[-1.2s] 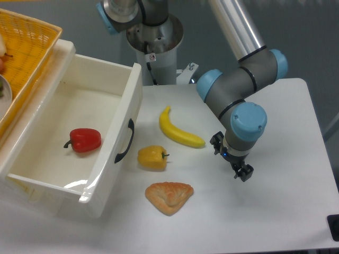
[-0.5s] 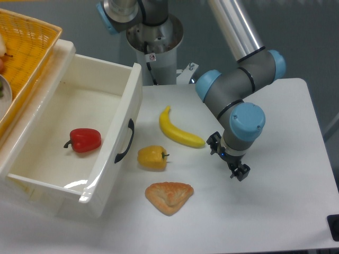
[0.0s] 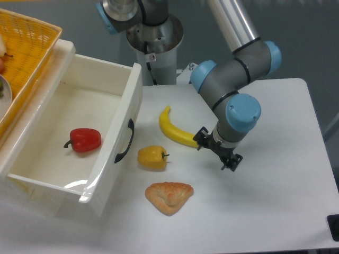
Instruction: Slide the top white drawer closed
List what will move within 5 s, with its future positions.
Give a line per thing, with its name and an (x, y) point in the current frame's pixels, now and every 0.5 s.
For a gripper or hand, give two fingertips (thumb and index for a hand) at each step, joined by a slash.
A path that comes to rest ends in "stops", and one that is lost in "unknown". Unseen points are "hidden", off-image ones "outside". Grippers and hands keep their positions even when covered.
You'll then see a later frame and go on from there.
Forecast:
top white drawer: (75, 131) (75, 131) (75, 131) (75, 131) (75, 131) (73, 131) (68, 130) (62, 129) (53, 127) (44, 126) (38, 124)
red bell pepper: (84, 140) (84, 140) (84, 140) (84, 140) (84, 140) (82, 140) (76, 139) (68, 137) (56, 135) (44, 132) (37, 130)
gripper: (224, 164)/(202, 147) (193, 150)/(185, 144) (168, 142)/(168, 142) (149, 144)/(149, 144) (141, 144)/(141, 144) (130, 144)/(130, 144) (125, 142)/(125, 142) (117, 142)/(117, 142) (104, 139)/(104, 139) (92, 137)/(92, 137) (80, 134)/(80, 134)

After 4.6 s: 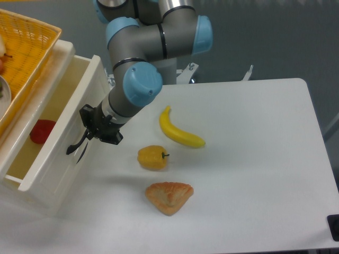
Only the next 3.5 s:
top white drawer: (43, 125) (37, 124) (35, 124) (33, 123) (33, 123) (32, 123) (32, 123) (52, 129)
red bell pepper: (43, 132) (36, 130) hidden hidden hidden hidden hidden (53, 136)
human hand on the left: outside outside outside outside outside outside (84, 152)/(58, 137) (116, 164)/(87, 142)
gripper: (90, 136)/(90, 136) (79, 134)/(79, 134) (74, 133)/(74, 133) (71, 133)/(71, 133) (91, 146)/(84, 140) (175, 165)/(147, 149) (242, 155)/(212, 141) (272, 157)/(246, 141)

